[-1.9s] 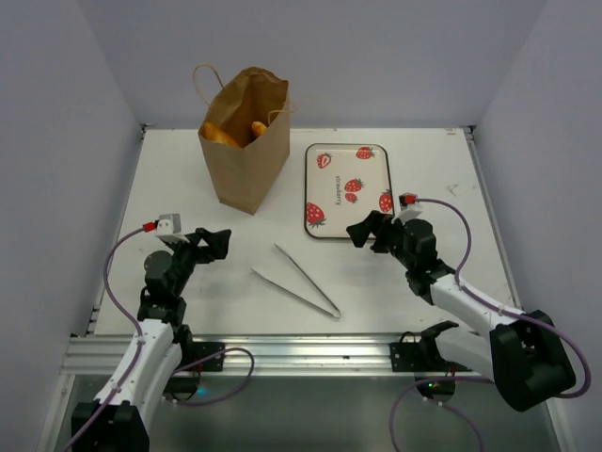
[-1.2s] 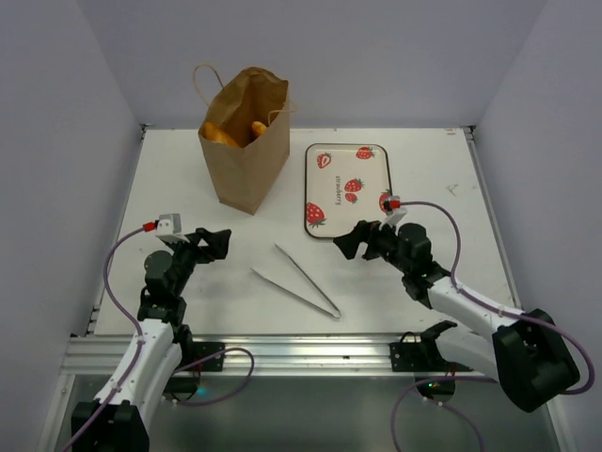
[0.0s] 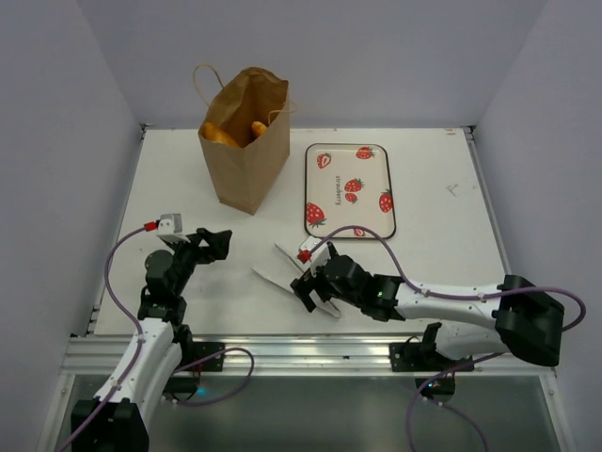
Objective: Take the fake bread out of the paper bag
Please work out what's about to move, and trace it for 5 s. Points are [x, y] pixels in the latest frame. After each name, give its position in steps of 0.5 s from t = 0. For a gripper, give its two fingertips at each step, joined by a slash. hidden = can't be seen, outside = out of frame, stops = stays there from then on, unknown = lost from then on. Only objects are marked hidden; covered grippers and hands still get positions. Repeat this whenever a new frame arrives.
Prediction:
robot's right gripper: [295, 291]/[317, 266] [297, 296]/[320, 273] [297, 301]/[321, 279] [298, 298]/[316, 284] [293, 286]/[312, 279] [288, 284]/[318, 273] [294, 280]/[323, 265] [293, 281]/[322, 266] [288, 283]/[317, 267] [282, 282]/[310, 265] [294, 290]/[321, 273]

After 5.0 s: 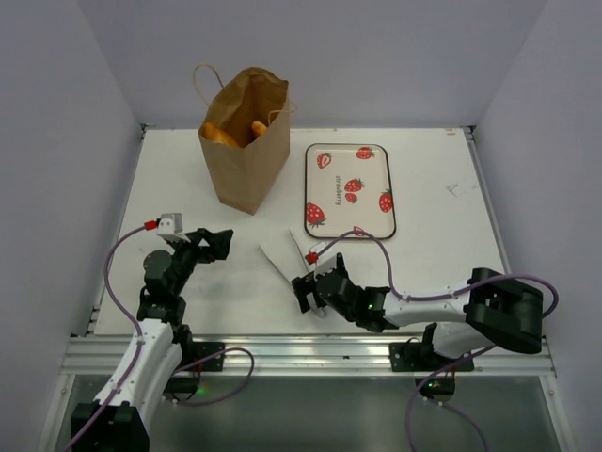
metal tongs: [297, 276] [297, 276] [297, 276] [297, 276] [298, 276] [300, 276] [303, 273] [306, 266] [314, 258] [329, 250] [345, 249]
robot's left gripper: [204, 231]/[230, 230] [204, 231]/[230, 230] [205, 231]/[231, 230] [205, 230]/[231, 230] [205, 230]/[231, 230] [205, 230]/[231, 230] [204, 230]/[230, 230] [204, 229]/[230, 229] [204, 229]/[230, 230] [190, 206]/[219, 202] [178, 129]/[208, 122]
robot's right gripper: [294, 291]/[321, 274] [285, 297]/[311, 277] [285, 293]/[311, 274] [289, 292]/[314, 276] [289, 291]/[310, 278] [293, 288]/[309, 279] [297, 283]/[312, 275] [302, 279]/[318, 270] [304, 271]/[320, 263] [325, 259]/[341, 254] [340, 257]/[355, 253]

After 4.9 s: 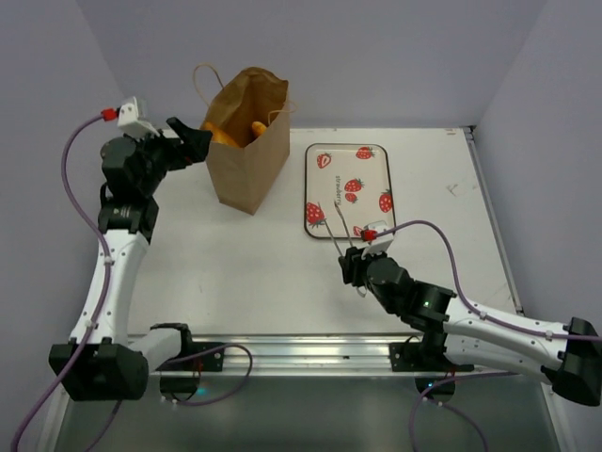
brown paper bag: [245, 141] [245, 141] [245, 141] [245, 141] [238, 145] [189, 156] [196, 172] [220, 192] [226, 204] stops
metal tongs: [345, 249] [347, 251] [348, 251] [347, 251] [345, 253] [339, 253] [338, 253] [338, 254] [328, 261] [314, 265] [301, 261]
long fake baguette: [224, 140] [224, 140] [224, 140] [225, 140] [227, 142] [204, 179] [229, 186] [243, 211] [246, 226] stops
small fake bread roll: [260, 131] [260, 131] [260, 131] [260, 131] [252, 136] [198, 150] [201, 160] hidden hidden hidden hidden
robot's left gripper: [181, 139]/[210, 132] [184, 105]/[213, 96] [197, 107]/[223, 100] [221, 110]/[224, 109] [209, 105]/[209, 105] [155, 100]/[155, 100] [176, 140]/[176, 140] [215, 169]/[215, 169] [232, 196]/[233, 196] [236, 209]/[245, 211] [229, 209]/[256, 216]
robot's right gripper: [339, 258]/[354, 253] [343, 260]/[356, 255] [344, 260]/[357, 256] [344, 259]/[356, 255] [342, 261]/[352, 257] [335, 261]/[345, 257] [336, 261]/[344, 257] [338, 262]/[346, 258] [327, 269]/[335, 264] [315, 277]/[324, 269] [306, 275]/[318, 263]

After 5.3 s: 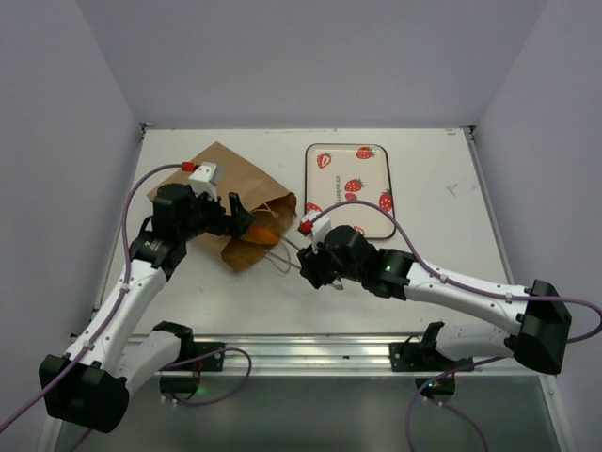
brown paper bag: [224, 205] [224, 205] [224, 205] [224, 205] [224, 205] [224, 205] [230, 207] [234, 205] stops
metal tongs: [294, 258] [286, 247] [277, 237] [269, 235] [266, 235] [269, 235] [279, 236] [290, 243] [297, 247] stops
long fake baguette: [245, 229] [245, 229] [245, 229] [245, 229] [246, 229] [248, 228] [258, 228] [269, 232] [276, 235] stops
robot's left gripper: [226, 210]/[254, 217] [213, 210]/[243, 216] [198, 218]/[229, 213] [188, 220]/[219, 211] [188, 222]/[219, 213] [185, 228]/[216, 217] [187, 234]/[217, 221] [192, 233]/[221, 221] [213, 242]/[236, 230] [245, 219]/[263, 217] [267, 218]/[296, 222]
robot's right gripper: [301, 272]/[313, 259] [295, 262]/[308, 249] [288, 252]/[301, 238] [283, 250]/[295, 236] [284, 250]/[292, 240] [284, 245]/[292, 237] [293, 246]/[301, 238] [307, 255]/[315, 247] stops

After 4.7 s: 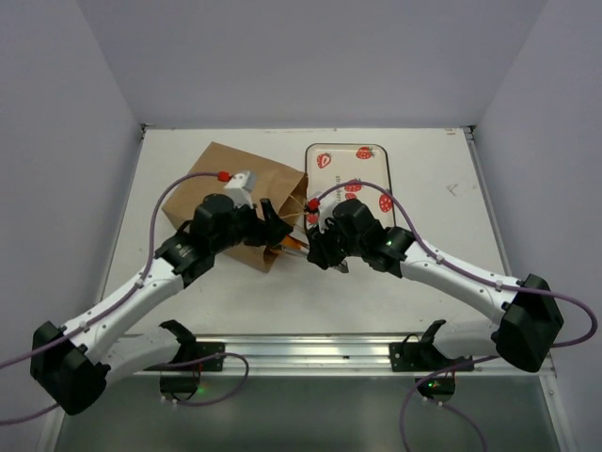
brown paper bag: [236, 203] [236, 203] [236, 203] [235, 202] [228, 200] [219, 197] [210, 194] stops
metal tongs: [298, 248] [298, 248] [298, 248] [298, 248] [307, 248] [325, 249] [343, 250] [359, 243] [367, 231] [379, 210] [386, 198]
long fake baguette: [277, 235] [277, 235] [277, 235] [277, 235] [282, 232] [294, 227] [305, 221] [322, 204] [342, 193] [365, 175] [378, 166]
robot's left gripper: [270, 225]/[291, 226] [259, 215]/[288, 217] [264, 201]/[291, 206] [264, 202]/[268, 203] [243, 198]/[243, 198] [235, 196]/[236, 196] [231, 193]/[231, 193] [229, 192]/[238, 192] [216, 191]/[245, 190] [215, 198]/[247, 197] [212, 200]/[245, 199]
robot's right gripper: [309, 257]/[317, 250] [309, 257]/[317, 249] [309, 257]/[317, 249] [309, 256]/[317, 249] [314, 254]/[322, 247] [331, 256]/[340, 248] [347, 259]/[357, 253] [362, 248]/[373, 242] [368, 236]/[381, 232] [378, 213]/[391, 211] [383, 205]/[395, 206]

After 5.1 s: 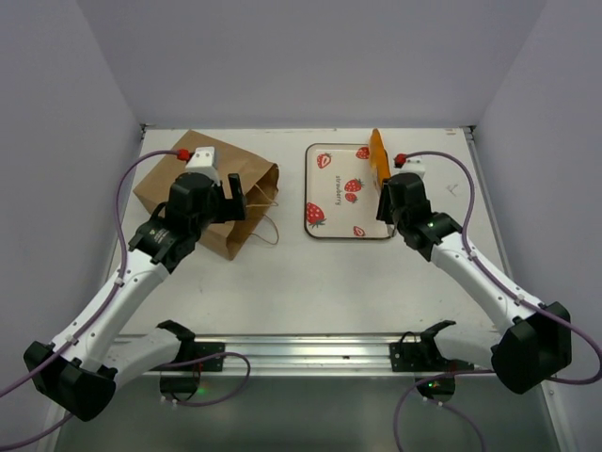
metal tongs: [386, 198] [383, 206] [385, 207] [386, 207] [387, 209] [385, 212] [378, 216] [368, 215] [362, 218] stops
long fake baguette: [379, 167] [377, 171] [378, 174] [378, 176] [375, 178] stops
robot's left gripper: [212, 200]/[245, 199] [212, 200]/[245, 199] [212, 200]/[245, 199] [212, 200]/[245, 199] [211, 202]/[244, 201] [209, 202]/[244, 202] [217, 212]/[251, 214] [212, 205]/[247, 208] [207, 217]/[242, 225] [214, 211]/[247, 224] [219, 208]/[247, 217]
robot's right gripper: [382, 205]/[394, 205] [379, 216]/[390, 217] [381, 216]/[392, 217] [379, 217]/[397, 219] [381, 218]/[398, 220] [381, 218]/[398, 220] [372, 221]/[388, 221] [364, 221]/[380, 221] [358, 223]/[373, 222] [355, 225]/[369, 223] [354, 225]/[369, 224]

